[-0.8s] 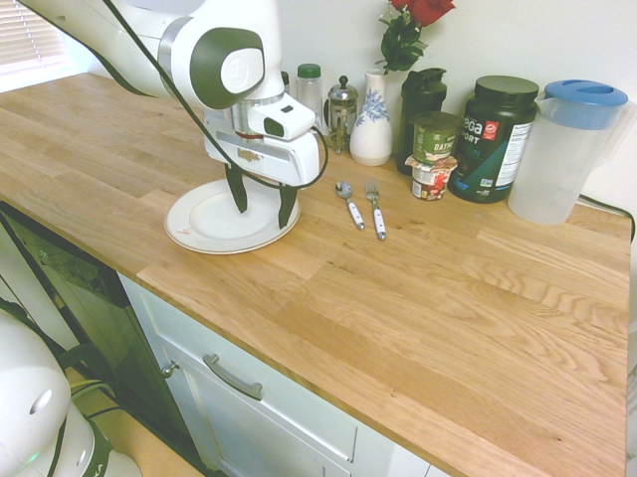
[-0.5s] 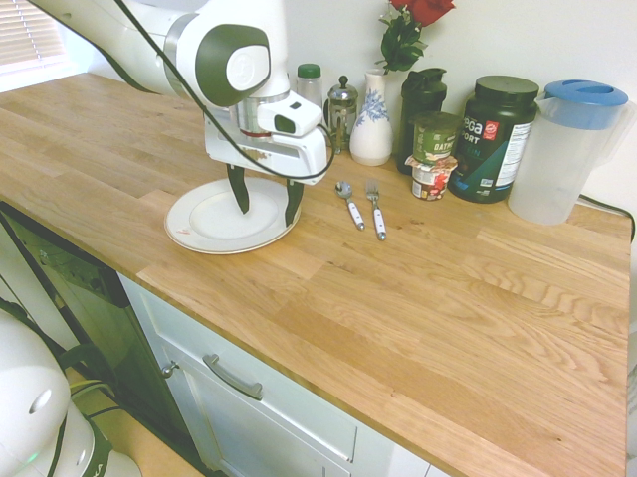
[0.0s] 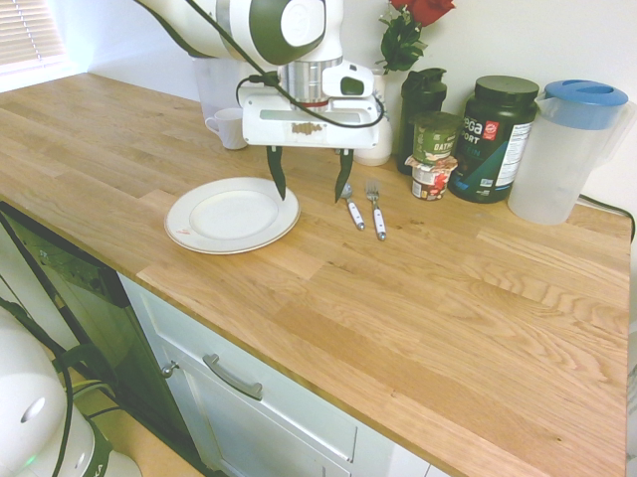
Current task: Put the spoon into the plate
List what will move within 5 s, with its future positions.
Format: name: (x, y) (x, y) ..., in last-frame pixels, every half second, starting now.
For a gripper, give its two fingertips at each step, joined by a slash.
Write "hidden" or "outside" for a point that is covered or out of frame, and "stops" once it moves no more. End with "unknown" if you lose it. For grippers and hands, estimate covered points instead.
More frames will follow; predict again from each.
spoon with white handle: (350, 205) (350, 205) (350, 205) (350, 205) (348, 205) (343, 206) (338, 187) (290, 167) (217, 171) (209, 187) (220, 194)
robot gripper with black fingers: (284, 201)/(335, 203) (311, 208)/(358, 206) (318, 210)/(359, 208) (323, 212)/(358, 210) (328, 214)/(356, 212) (333, 214)/(348, 213) (333, 195)/(342, 194) (284, 174)/(292, 175) (210, 177)/(215, 180) (202, 192)/(206, 195) (212, 199)/(216, 202)

